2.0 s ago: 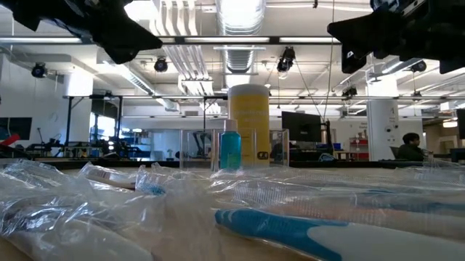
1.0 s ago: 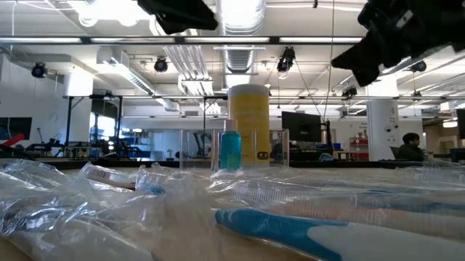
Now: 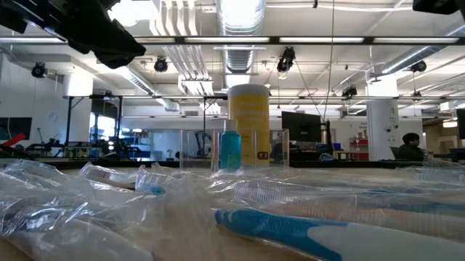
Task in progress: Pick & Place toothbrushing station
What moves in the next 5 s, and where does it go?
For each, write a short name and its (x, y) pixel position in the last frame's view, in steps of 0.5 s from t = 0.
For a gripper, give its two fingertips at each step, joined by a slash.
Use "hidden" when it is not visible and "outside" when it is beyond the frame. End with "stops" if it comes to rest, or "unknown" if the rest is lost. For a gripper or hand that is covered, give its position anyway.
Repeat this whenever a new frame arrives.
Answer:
small blue mouthwash bottle: hidden hidden hidden hidden hidden hidden hidden (382, 36) (332, 24) (293, 25) (275, 53)
robot's right gripper: outside outside outside outside outside outside outside (395, 4)/(381, 8) outside outside/(296, 2) (283, 24)/(280, 27)

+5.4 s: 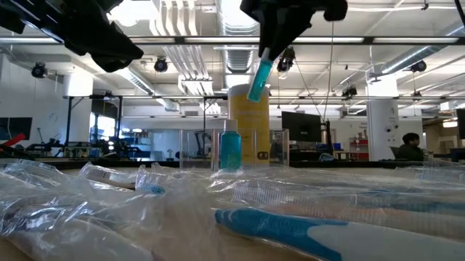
clear acrylic organizer: (235, 149) (235, 149) (235, 149) (235, 149) (235, 149) (237, 149) (238, 149) (240, 149) (249, 150) stops
small blue mouthwash bottle: (230, 146) (230, 146) (230, 146) (230, 146) (230, 146) (232, 146) (232, 146) (235, 146) (244, 146) (240, 146) (240, 146)
small blue mouthwash bottle: (260, 76) (252, 90) (249, 96) (250, 104) (250, 112) (252, 116) (250, 116) (252, 122) (254, 142) (250, 147) (255, 148)
robot's right gripper: (269, 58)/(262, 57) (257, 77)/(250, 74) (257, 79)/(250, 77) (258, 89)/(251, 87) (258, 96)/(251, 93) (260, 100)/(253, 97) (256, 101)/(249, 98) (259, 102)/(252, 100) (258, 131)/(250, 130) (252, 120)/(240, 118) (258, 102)/(244, 99)

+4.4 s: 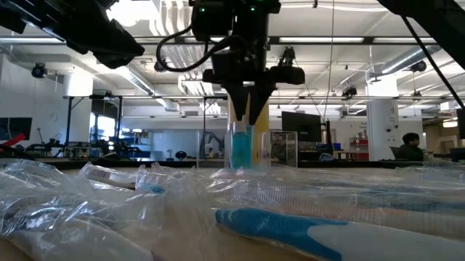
robot's left gripper: (141, 48)/(139, 47) (141, 48)/(140, 47) (142, 43)/(141, 42) (143, 44)/(142, 43) (146, 49)/(145, 48) (144, 60)/(144, 59) (139, 70)/(139, 70) (139, 71)/(138, 71) (154, 66)/(154, 66) (150, 64)/(150, 63) (150, 62)/(150, 62)
robot's right gripper: (251, 123)/(242, 122) (258, 113)/(244, 111) (252, 13)/(244, 16) outside outside (320, 9)/(320, 10) (320, 31)/(319, 32) (327, 24)/(326, 25) (343, 9)/(342, 9) outside outside

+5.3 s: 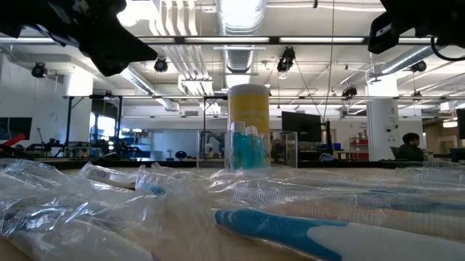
robot's left gripper: (154, 51)/(154, 51) (166, 35)/(166, 35) (166, 47)/(166, 46) (165, 46)/(165, 45) (164, 46)/(163, 45) (164, 46)/(163, 45) (164, 46)/(163, 45) (164, 46)/(163, 45) (164, 46)/(163, 45) (164, 46)/(163, 45) (169, 48)/(169, 48)

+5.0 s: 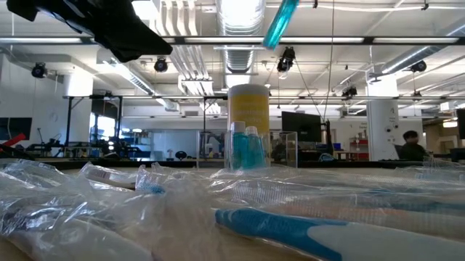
small blue mouthwash bottle: (283, 16) (260, 80) (251, 100) (254, 109) (254, 127) (255, 135) (256, 143) stops
robot's left gripper: (169, 48)/(169, 48) (170, 48)/(169, 48) (170, 48)/(169, 48) (169, 49)/(169, 48) (169, 49)/(169, 48) (169, 50)/(168, 49) (168, 50)/(168, 49) (168, 50)/(168, 49) (165, 46)/(164, 45) (157, 50)/(156, 50) (147, 104)/(147, 104)
robot's right gripper: outside (261, 63)/(262, 67) (249, 82)/(250, 85) (251, 95)/(252, 97) (251, 107)/(252, 108) (250, 112)/(251, 114) (253, 127)/(252, 128) (250, 124)/(250, 126) (257, 108)/(256, 112) (271, 65)/(270, 72) (301, 74)/(301, 75)

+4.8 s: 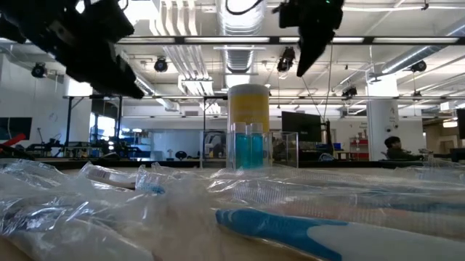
clear acrylic organizer: (249, 150) (249, 150) (249, 150) (249, 150) (243, 150) stops
small blue mouthwash bottle: (241, 146) (241, 146) (241, 146) (241, 146) (235, 146) (230, 146) stops
small blue mouthwash bottle: (256, 146) (256, 146) (256, 146) (256, 146) (250, 146) stops
robot's left gripper: (141, 96)/(140, 96) (151, 105)/(151, 105) (160, 133)/(160, 133) (178, 140)/(178, 140) (187, 141)/(187, 141) (192, 140)/(192, 139) (194, 136)/(194, 135) (125, 119)/(123, 118) (133, 132)/(107, 130) (133, 169)/(99, 177) (120, 193)/(97, 201)
robot's right gripper: (298, 73)/(298, 76) (311, 88)/(311, 88) (317, 117)/(317, 117) (299, 147)/(299, 147) (292, 145)/(292, 145) (290, 143)/(290, 143) (303, 139)/(303, 139) (305, 21)/(305, 22) (306, 80)/(303, 86) (303, 77)/(299, 85) (301, 73)/(298, 80)

